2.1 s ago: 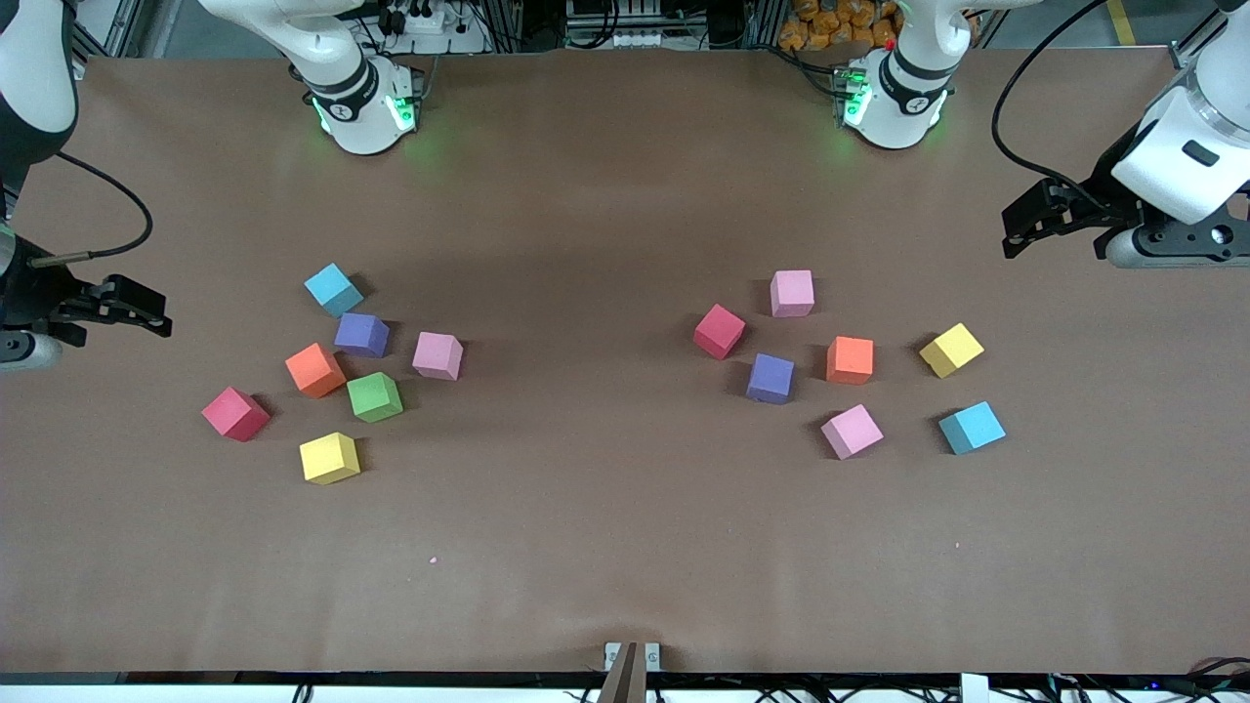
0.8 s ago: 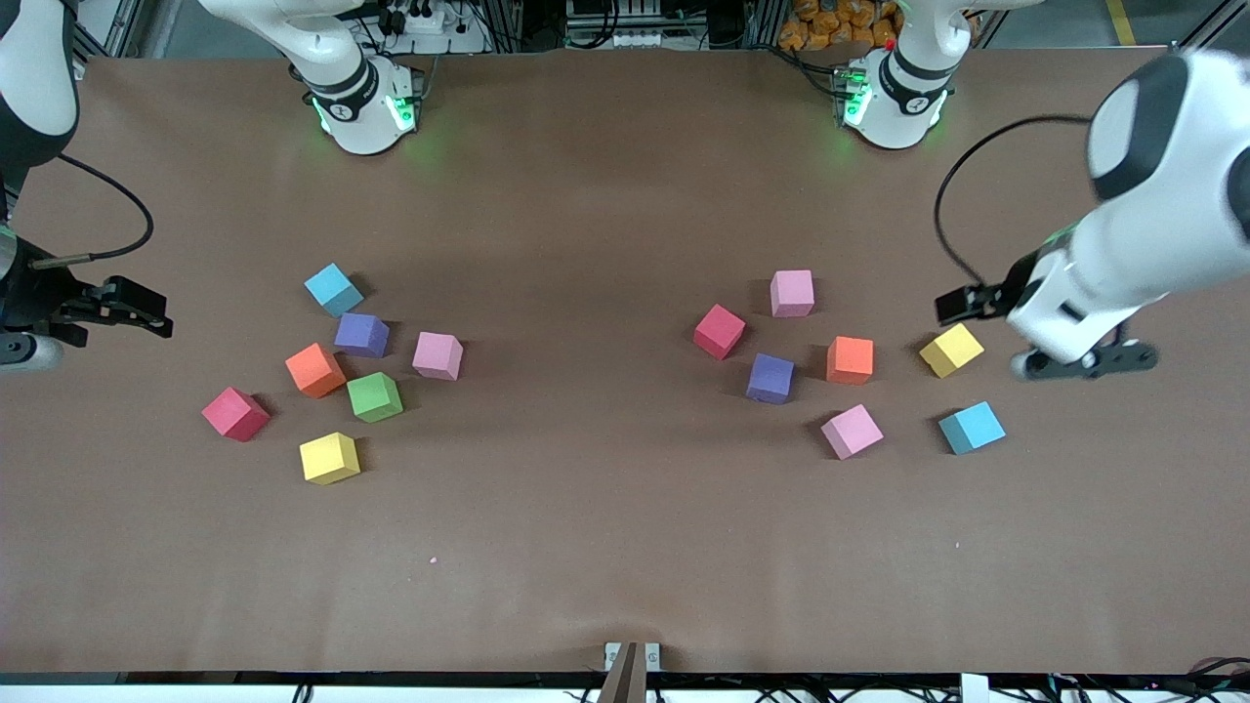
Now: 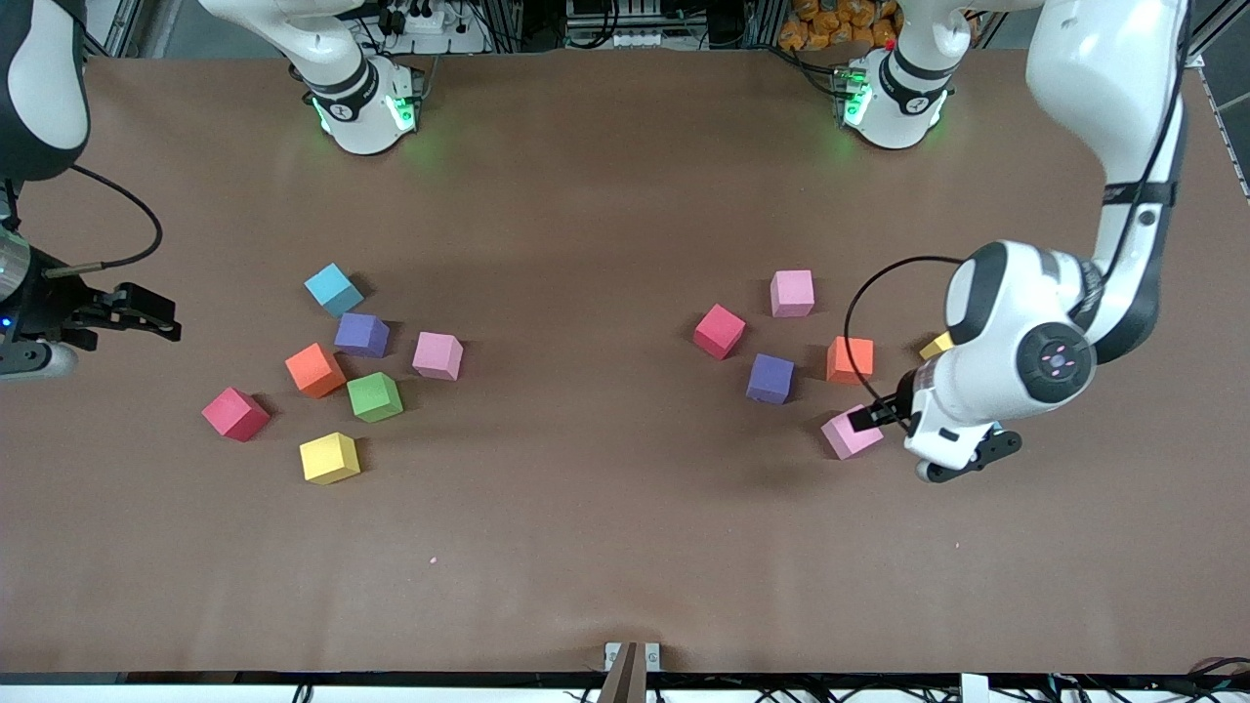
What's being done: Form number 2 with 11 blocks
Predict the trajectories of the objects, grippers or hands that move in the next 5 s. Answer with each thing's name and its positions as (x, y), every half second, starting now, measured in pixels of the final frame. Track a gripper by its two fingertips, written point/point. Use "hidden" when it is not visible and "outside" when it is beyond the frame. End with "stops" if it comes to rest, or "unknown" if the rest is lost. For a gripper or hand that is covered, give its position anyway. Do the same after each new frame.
pink cube: (852, 432) (852, 432) (852, 432) (852, 432) (852, 432) hidden hidden (606, 263) (594, 249) (589, 238) (588, 235)
robot's left gripper: (859, 422)/(911, 399) (845, 447)/(887, 415) (839, 446)/(880, 414) (833, 445)/(873, 415) (832, 440)/(859, 422) (744, 385)/(772, 369) (635, 309)/(664, 299) (590, 267)/(618, 263) (580, 245)/(608, 245) (574, 237)/(602, 238) (567, 234)/(606, 235)
robot's right gripper: (100, 343)/(177, 334) (108, 349)/(183, 341) (141, 388)/(212, 380) (201, 445)/(264, 438) (257, 472)/(314, 465) (266, 471)/(322, 460) (297, 468)/(349, 454) (296, 467)/(347, 452) (302, 469)/(352, 453) (309, 469)/(355, 456) (317, 470)/(351, 460)

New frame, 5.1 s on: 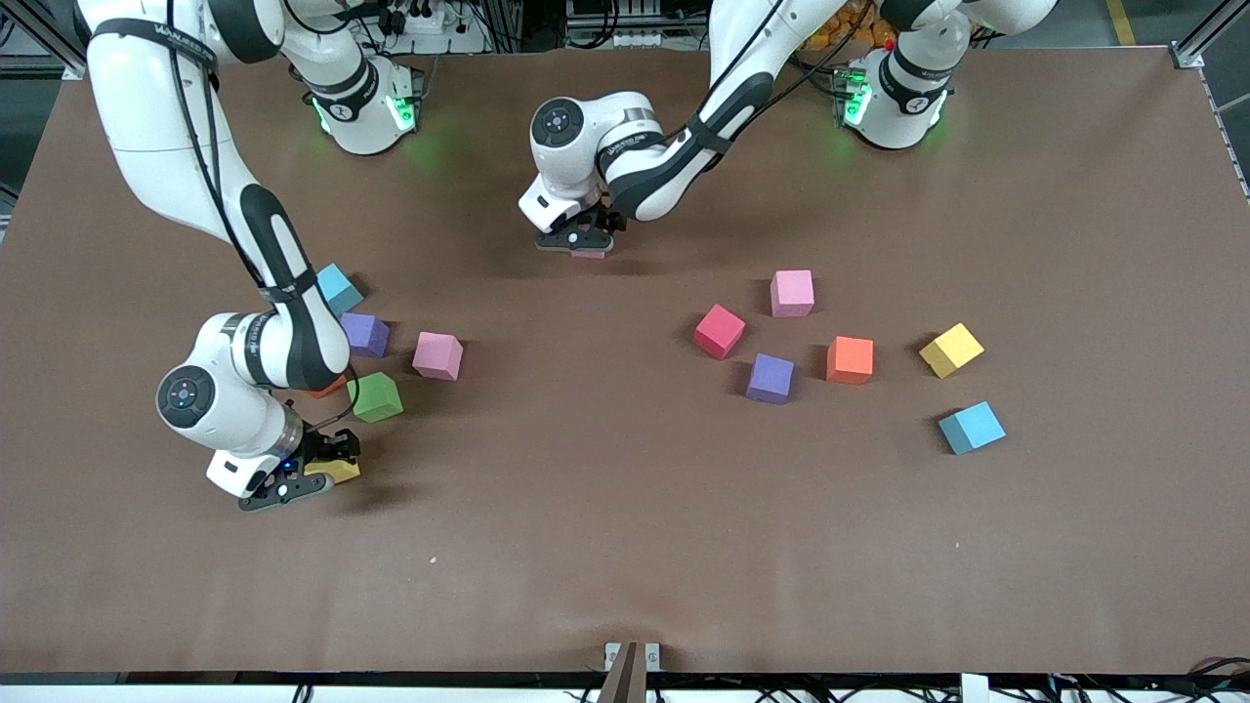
yellow cube: (330, 457) (366, 408) (403, 360) (439, 311) (499, 271) (534, 250) (546, 242) stops
robot's left gripper: (565, 234)/(607, 234) (588, 277)/(639, 265) (715, 377)/(763, 352) (755, 390)/(808, 382) (742, 385)/(795, 388) (740, 373)/(791, 379) (746, 374)/(797, 380) (754, 376)/(788, 381) (752, 388)/(786, 386) (759, 384)/(792, 374) (753, 374)/(785, 360)
robot's right gripper: (317, 470)/(350, 460) (298, 459)/(334, 446) (348, 404)/(383, 386) (417, 325)/(447, 301) (489, 284)/(506, 256) (530, 267)/(540, 240) (543, 258)/(549, 232) (544, 258)/(549, 232) (552, 254)/(556, 228) stops

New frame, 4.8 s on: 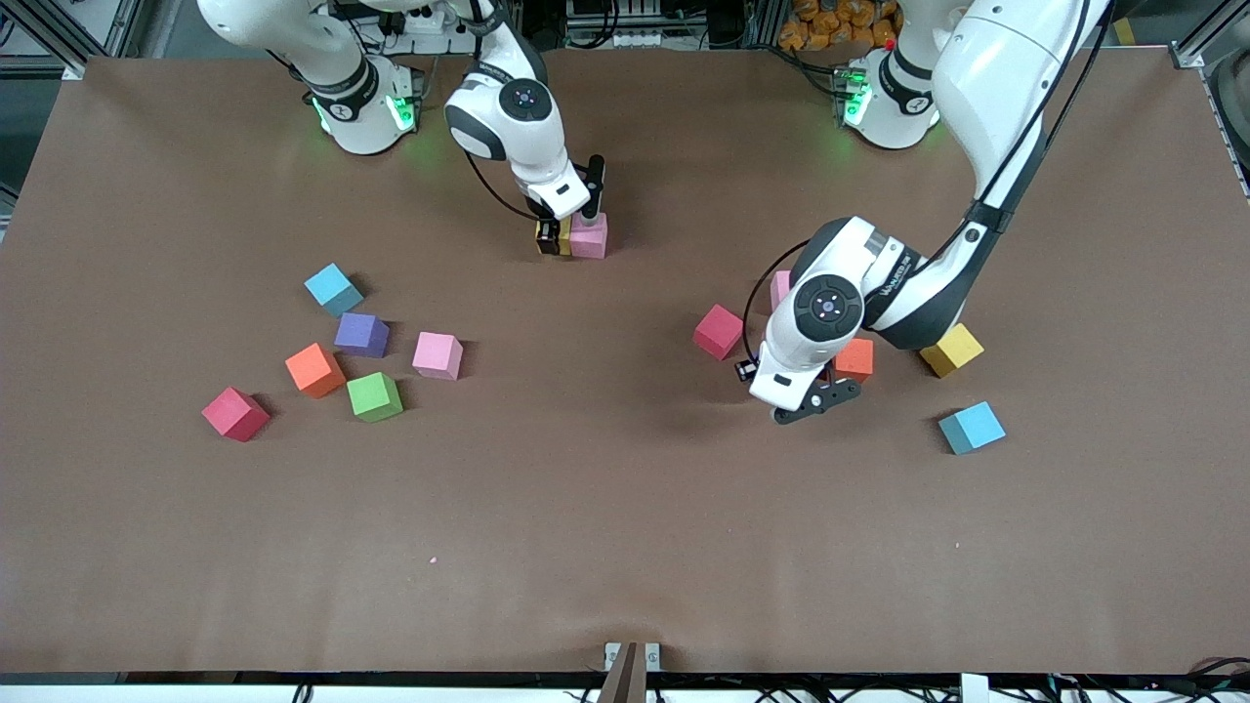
purple cube: (768, 377) (765, 373) (760, 365) (744, 342) (716, 310) (679, 271) (647, 239) (635, 230) (626, 235) stops
robot's left gripper: (756, 376)/(787, 363) (751, 373)/(782, 357) (745, 370)/(768, 349) (731, 360)/(746, 332) (712, 316)/(717, 285) (676, 274)/(676, 246) (649, 254)/(644, 227) (631, 235)/(631, 209) (628, 260)/(627, 233) (616, 248)/(616, 222) (622, 253)/(621, 211)
robot's right gripper: (555, 252)/(559, 223) (555, 258)/(562, 218) (554, 254)/(561, 214) (511, 250)/(526, 208) (465, 293)/(486, 249) (427, 341)/(443, 295) (417, 374)/(433, 327) (426, 374)/(440, 328) (428, 380)/(442, 336) (432, 379)/(442, 348) (430, 368)/(443, 337)

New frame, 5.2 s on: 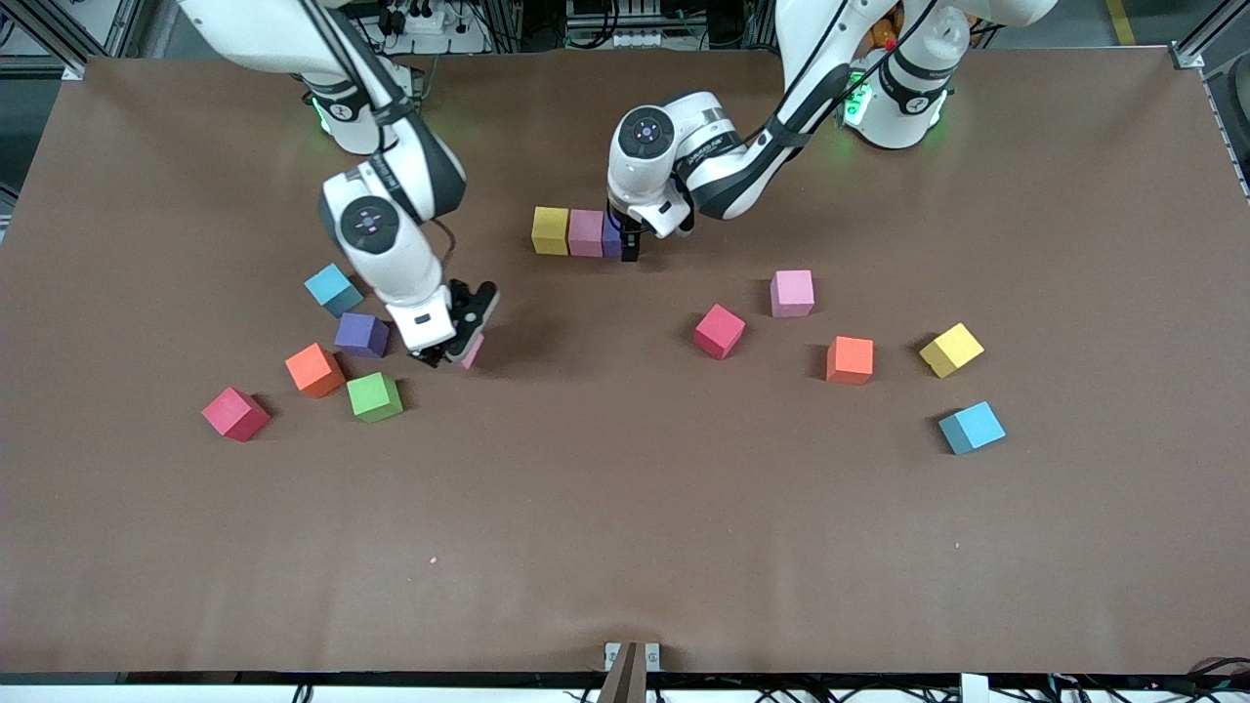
pink cube: (459, 346) (519, 317) (574, 281) (605, 275) (616, 274) stops
red cube: (719, 330) (719, 330) (719, 330) (719, 330) (718, 331) (717, 334) (717, 334) (717, 336) (716, 336) (715, 338) (690, 334)
robot's left gripper: (626, 253)/(625, 208) (662, 281)/(660, 234) (712, 332)/(721, 284) (717, 350)/(735, 306) (715, 364)/(735, 320) (712, 363)/(733, 320) (717, 366)/(739, 322) (707, 352)/(731, 310) (710, 348)/(730, 317) (704, 352)/(725, 329) (670, 339)/(701, 328)
robot's right gripper: (445, 359)/(462, 330) (502, 326)/(529, 305) (560, 280)/(593, 274) (589, 276)/(622, 277) (602, 273)/(634, 275) (605, 269)/(636, 270) (605, 269)/(636, 271) (604, 269)/(636, 271) (595, 269)/(643, 272) (566, 267)/(617, 269) (488, 309)/(544, 300)

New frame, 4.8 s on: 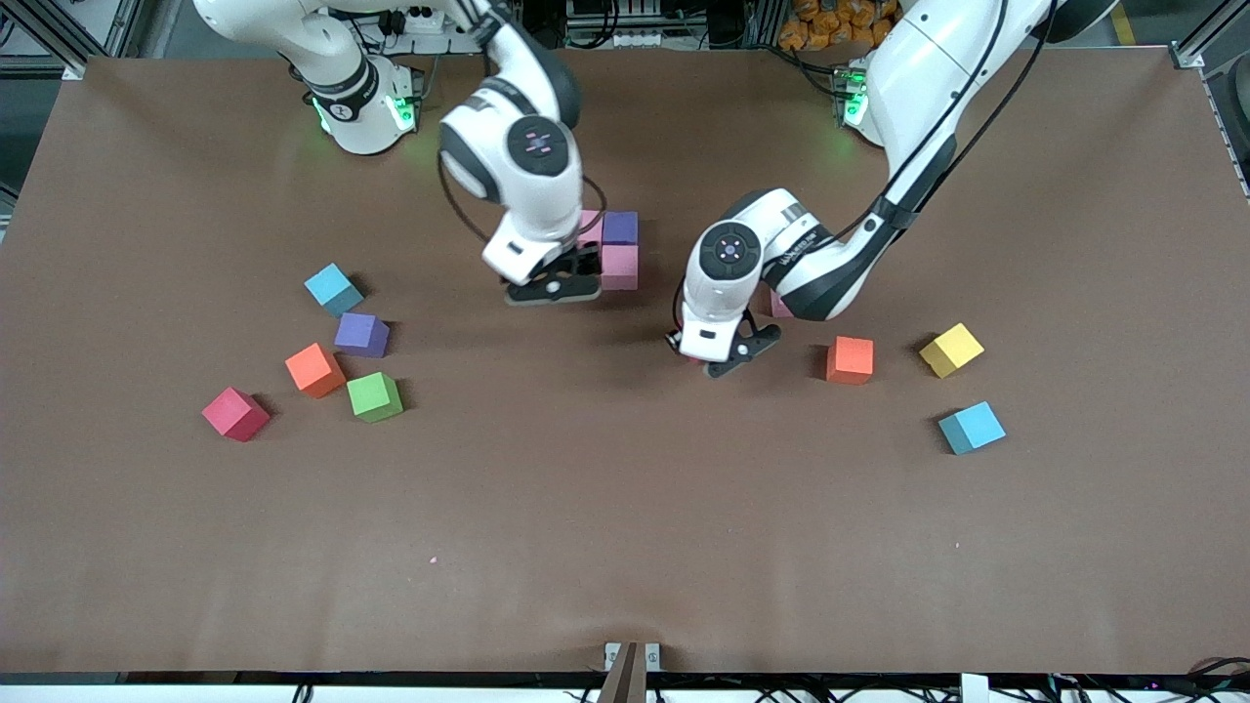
red cube: (703, 340) (672, 328) (638, 318) (626, 312) (623, 306) stops
green cube: (375, 396) (375, 396) (375, 396) (375, 396) (375, 396) (375, 396) (377, 397) (391, 395) (423, 383) (471, 361) (525, 335)
robot's left gripper: (688, 348)/(714, 330) (645, 329)/(678, 324) (616, 322)/(648, 321) (609, 317)/(641, 316) (606, 311)/(637, 311) (602, 306)/(633, 306) (598, 317)/(647, 315) (663, 365)/(715, 350) (768, 415)/(815, 387) (876, 446)/(919, 413) (940, 450)/(985, 419)
robot's right gripper: (526, 286)/(580, 281) (435, 341)/(491, 329) (347, 379)/(402, 365) (353, 391)/(404, 369) (344, 399)/(392, 376) (341, 408)/(388, 384) (346, 412)/(391, 388) (371, 410)/(399, 392) (397, 400)/(418, 373) (508, 359)/(517, 329) (559, 331)/(561, 302)

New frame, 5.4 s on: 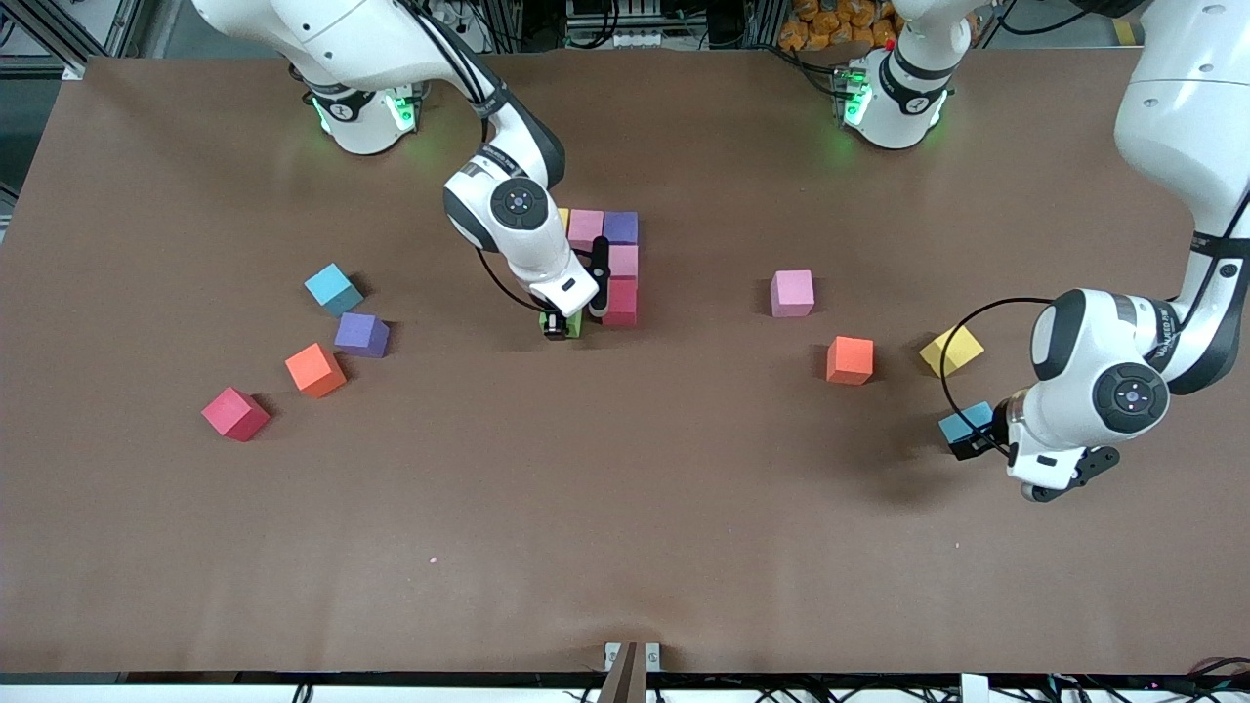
green cube: (562, 316) (568, 312) (574, 308) (577, 305) stops
light blue cube: (971, 428) (968, 429) (966, 431) (945, 430) (917, 429) (889, 426) (865, 421) (838, 414) (788, 395) (707, 359) (641, 332)
robot's left gripper: (963, 447)/(1010, 420) (952, 443)/(996, 418) (947, 440)/(987, 418) (946, 447)/(972, 430) (908, 449)/(931, 428) (878, 441)/(897, 416) (852, 435)/(869, 408) (837, 432)/(852, 404) (786, 413)/(798, 382) (700, 370)/(709, 339) (636, 345)/(642, 314)
robot's right gripper: (563, 333)/(564, 304) (573, 326)/(573, 298) (577, 324)/(576, 296) (579, 323)/(578, 295) (580, 322)/(580, 294) (584, 320)/(583, 292) (587, 319)/(587, 291) (582, 330)/(582, 285) (532, 309)/(541, 260) (397, 347)/(424, 299) (317, 373)/(343, 324)

